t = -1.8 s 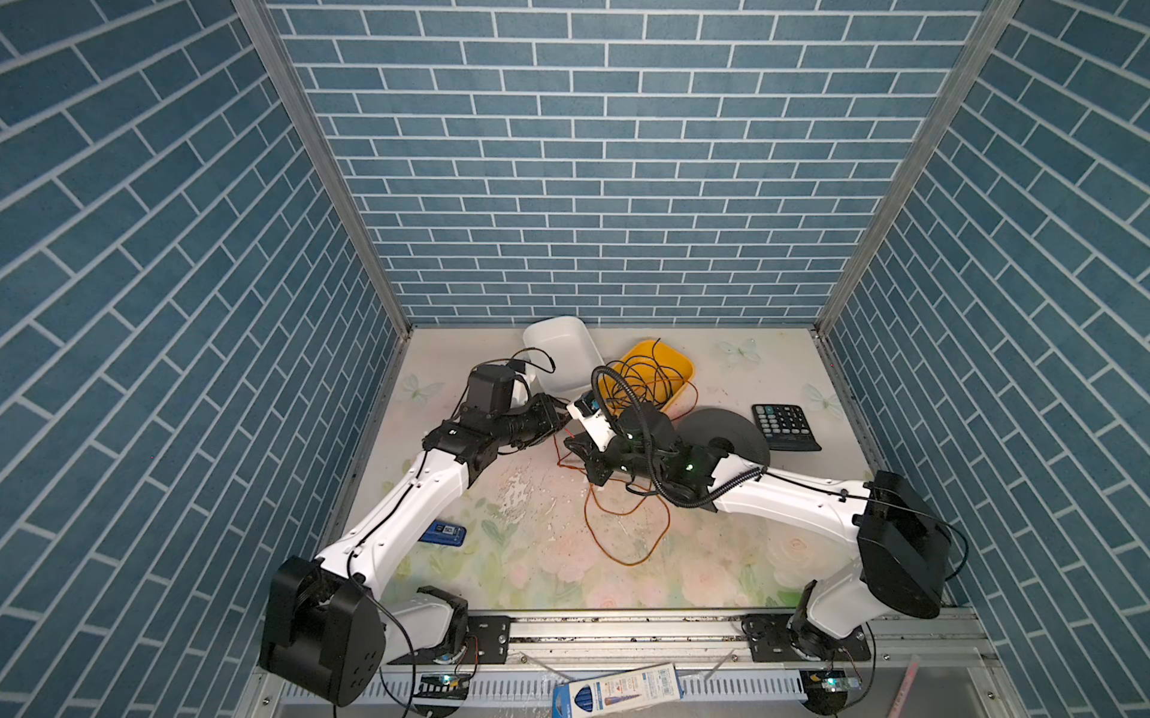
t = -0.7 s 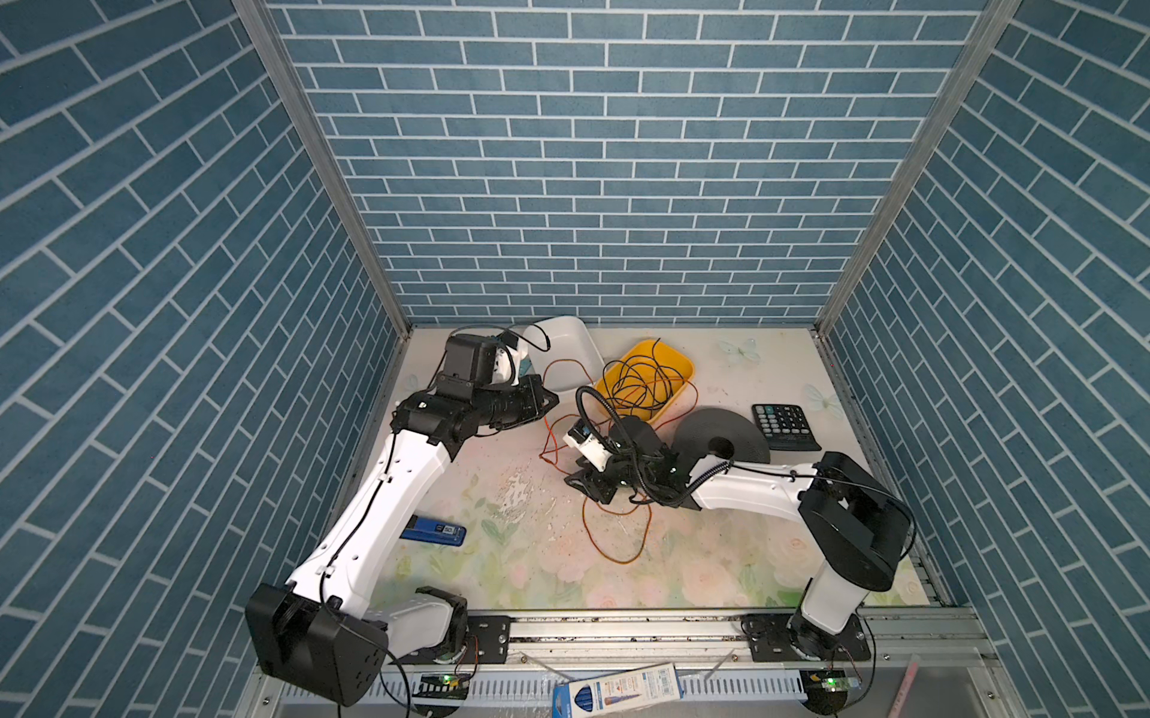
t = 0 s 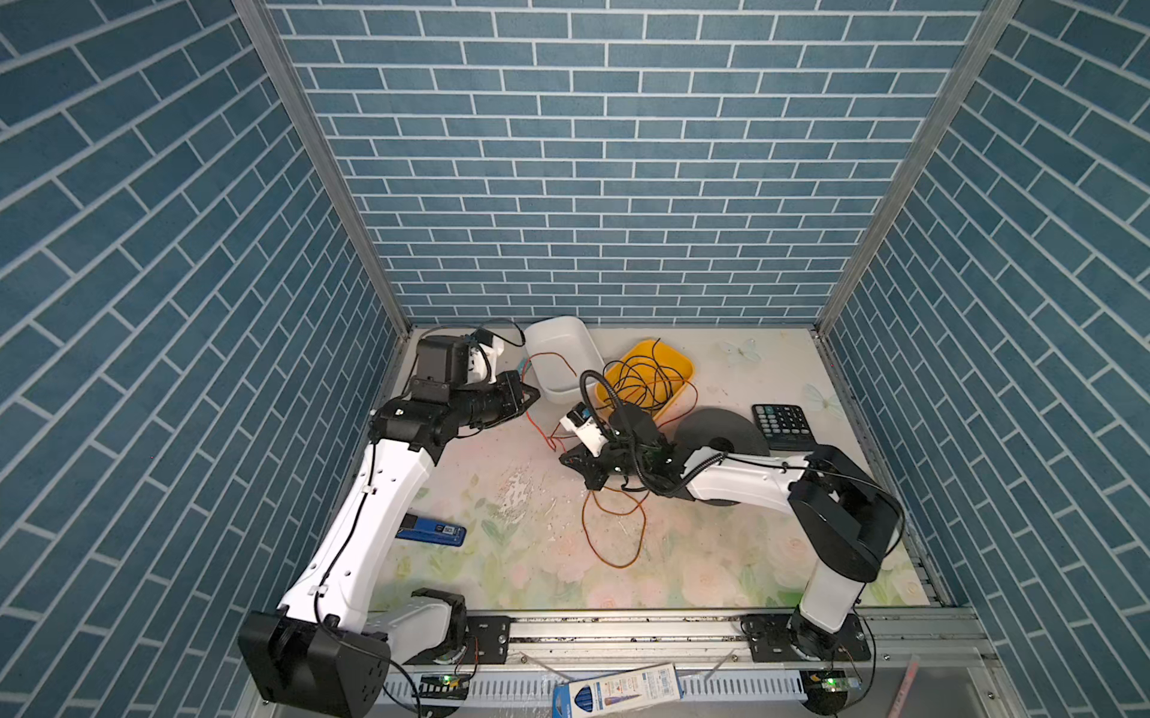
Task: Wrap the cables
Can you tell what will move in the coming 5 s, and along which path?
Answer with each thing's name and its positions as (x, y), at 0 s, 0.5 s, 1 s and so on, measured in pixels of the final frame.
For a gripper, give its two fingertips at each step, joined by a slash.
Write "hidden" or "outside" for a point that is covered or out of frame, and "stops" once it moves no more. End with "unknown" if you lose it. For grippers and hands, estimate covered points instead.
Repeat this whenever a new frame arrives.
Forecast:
red-orange cable: (609, 467) (604, 460) (626, 454) (644, 452) (647, 456) (644, 466) (633, 480) (630, 485) stops
left gripper: (541, 391)/(539, 398) (477, 391)/(476, 400) (445, 392)/(443, 401) (422, 398)/(420, 407) (420, 401)/(418, 410) (436, 396)/(434, 405) (451, 391)/(449, 400) (461, 393)/(459, 402) (464, 395)/(462, 404) (465, 398)/(463, 407) (477, 405)/(475, 413)
right gripper: (559, 456)/(564, 463) (654, 415)/(658, 422) (745, 413)/(747, 421) (814, 425)/(814, 434) (838, 436)/(838, 445) (827, 446)/(828, 457) (802, 445)/(805, 459) (781, 441)/(785, 456) (757, 438)/(764, 454) (744, 428)/(753, 444) (751, 415)/(759, 429)

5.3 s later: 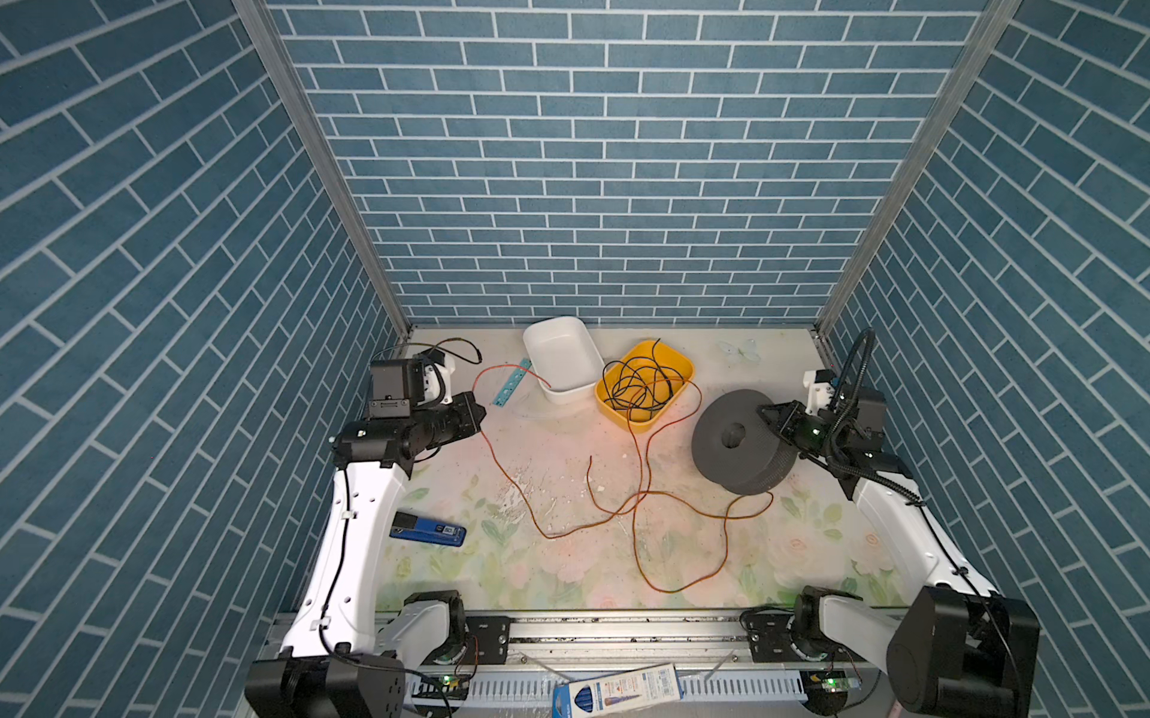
red-orange cable: (631, 492) (630, 493) (629, 491) (629, 490) (629, 490) (631, 492) (631, 488) (635, 485) (640, 485) (656, 486) (676, 492)
grey cable spool: (744, 442) (712, 434) (644, 429) (606, 421) stops
left gripper: (485, 409)/(483, 416) (489, 411)/(487, 418) (483, 407)/(482, 414) (477, 410)/(475, 418) (478, 413)/(476, 420) (489, 413)/(487, 420) (498, 398)/(496, 406) (513, 398)/(511, 406) (522, 398)/(520, 406) (554, 392)/(552, 406) (591, 390)/(591, 407)
right gripper: (758, 407)/(765, 420) (710, 398)/(715, 414) (629, 398)/(634, 416) (585, 396)/(592, 413) (570, 395)/(577, 411) (555, 384)/(564, 404) (539, 409)/(555, 427) (527, 441)/(539, 454) (541, 448)/(546, 455) (606, 404)/(610, 411) (685, 393)/(686, 402)

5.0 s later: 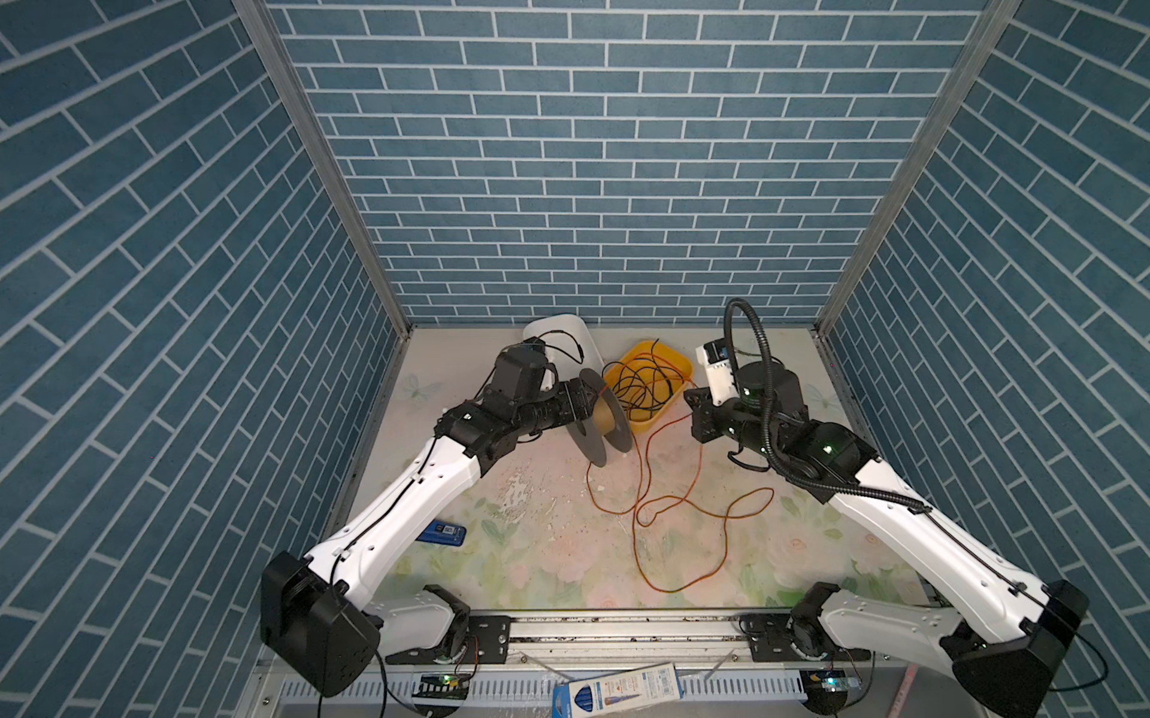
grey cable spool: (598, 416) (598, 416) (598, 416) (594, 417) (586, 420) (573, 424) (568, 425) (566, 430) (563, 438) (561, 445) (563, 449)
left gripper: (591, 390)/(591, 407) (609, 406)/(604, 422) (611, 406)/(600, 425) (605, 407)/(594, 425) (589, 406)/(580, 425) (571, 401)/(564, 422) (564, 411)/(557, 429) (561, 412)/(554, 430) (553, 418)/(547, 437) (545, 427)/(542, 445) (548, 430)/(544, 448)
right gripper: (685, 393)/(686, 402) (746, 400)/(746, 409) (744, 407)/(744, 416) (736, 406)/(736, 415) (724, 404)/(724, 413) (712, 400)/(712, 409) (697, 402)/(699, 409) (667, 415)/(669, 423) (629, 427)/(630, 434) (607, 429)/(609, 436) (603, 433)/(605, 440)

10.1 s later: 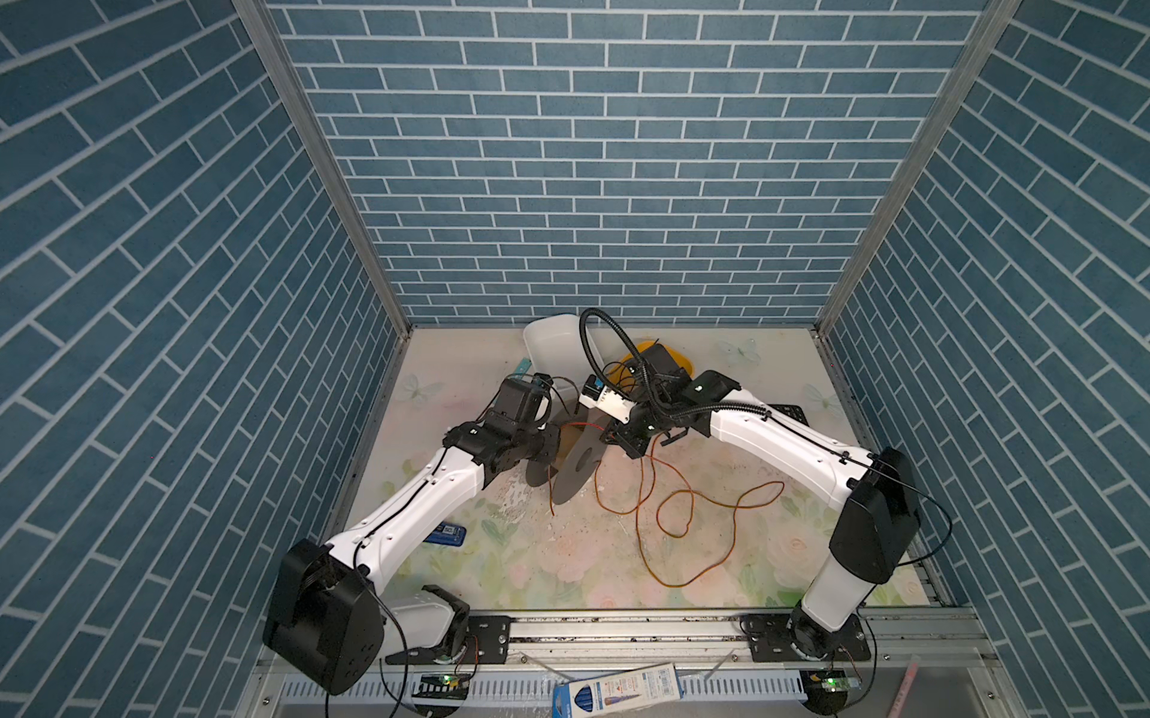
red-orange cable: (663, 499) (663, 499) (663, 497) (665, 497) (663, 495) (658, 492) (656, 488) (654, 484) (652, 477) (651, 473) (645, 468)
grey cable spool: (568, 452) (568, 451) (570, 447) (572, 442) (558, 443) (553, 431) (548, 422) (549, 419) (555, 416) (557, 383) (556, 363)
left gripper: (557, 440)/(548, 456) (559, 438)/(550, 454) (561, 434)/(552, 452) (563, 431)/(556, 449) (553, 426)/(546, 444) (548, 409)/(543, 427) (544, 395)/(539, 415) (541, 393)/(537, 412) (537, 391)/(535, 411) (529, 364)/(529, 381) (525, 345)/(525, 362)
right gripper: (598, 434)/(600, 442) (597, 431)/(598, 438) (595, 429)/(597, 436) (596, 428)/(598, 435) (595, 436)/(601, 445) (627, 456)/(634, 465) (638, 465)/(643, 472) (644, 440)/(648, 447) (641, 398)/(645, 407) (621, 408)/(624, 415) (617, 428)/(620, 435)

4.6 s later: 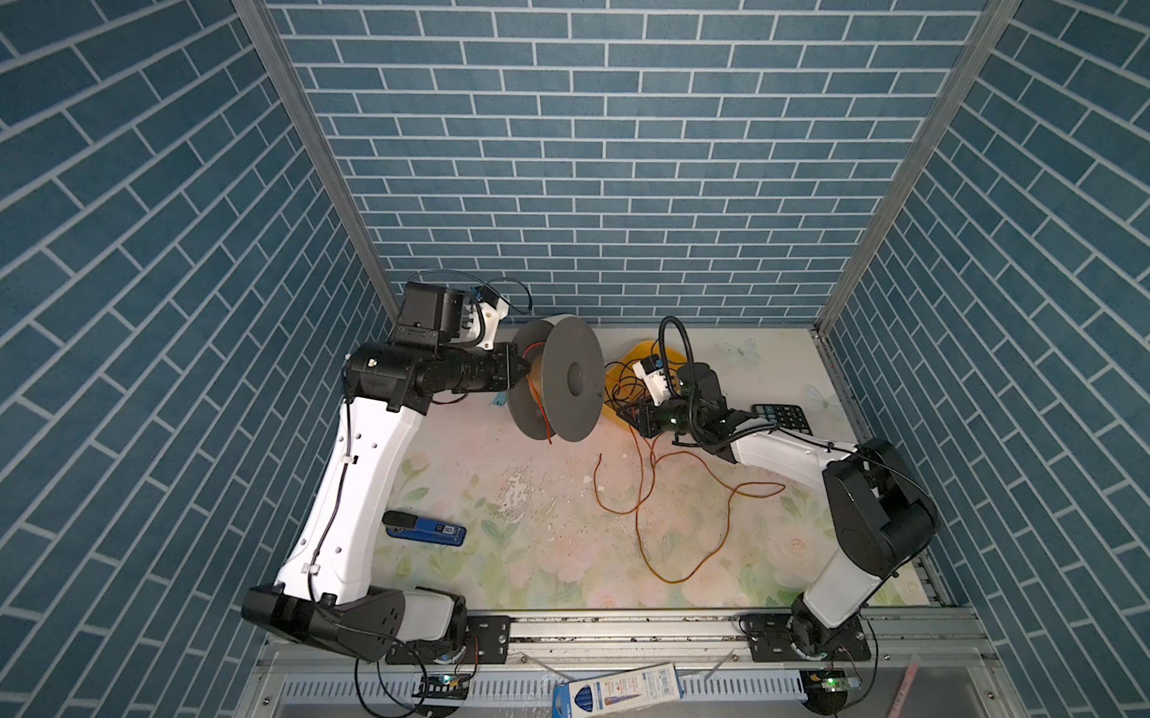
grey cable spool: (557, 379) (555, 360) (548, 355) (530, 349) (518, 362) (523, 377) (534, 389) (544, 401) (554, 410) (559, 400) (563, 391)
left gripper: (528, 361)/(528, 377) (525, 342)/(525, 360) (521, 338)/(521, 356) (509, 334)/(509, 352) (507, 345)/(506, 363) (518, 360)/(512, 377) (531, 373)/(524, 390) (542, 385)/(535, 402) (552, 393)/(545, 411) (551, 381)/(546, 399) (550, 369)/(547, 387)
right gripper: (618, 409)/(622, 416) (616, 431)/(620, 438) (606, 445)/(609, 453) (585, 457)/(589, 464) (560, 461)/(564, 468) (556, 458)/(561, 465) (568, 432)/(573, 439) (580, 399)/(585, 406) (593, 372)/(597, 379) (606, 388)/(610, 395) (620, 404)/(623, 411)

